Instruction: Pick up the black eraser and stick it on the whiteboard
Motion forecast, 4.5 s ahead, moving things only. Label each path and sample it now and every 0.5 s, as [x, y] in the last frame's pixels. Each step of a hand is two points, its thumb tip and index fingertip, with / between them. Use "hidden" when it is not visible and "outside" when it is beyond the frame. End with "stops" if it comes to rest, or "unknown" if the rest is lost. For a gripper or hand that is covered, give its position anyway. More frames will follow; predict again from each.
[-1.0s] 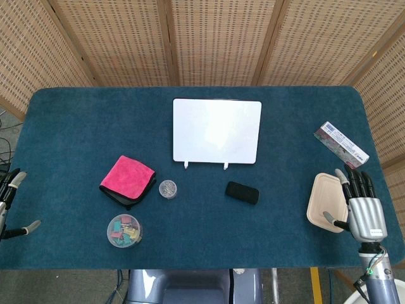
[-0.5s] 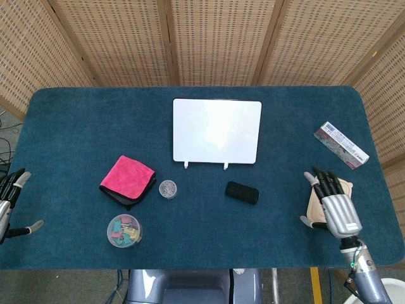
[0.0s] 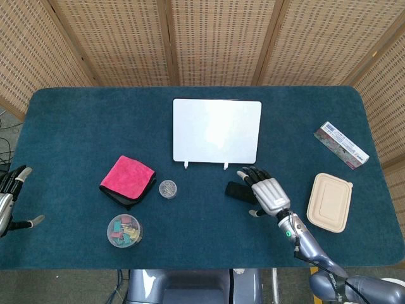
black eraser: [242, 193] [242, 193] [242, 193] [241, 191] [236, 177] [230, 143] [219, 146] [219, 146] [223, 144] [223, 144]
right robot hand: [250, 212]/[238, 172] [243, 207]/[232, 176] [239, 204]/[231, 181] [235, 200]/[230, 180] [230, 185]/[224, 164] [225, 151]/[216, 133] [215, 154]/[204, 135] [214, 154]/[204, 136] [221, 156]/[211, 133] [231, 162]/[220, 129]

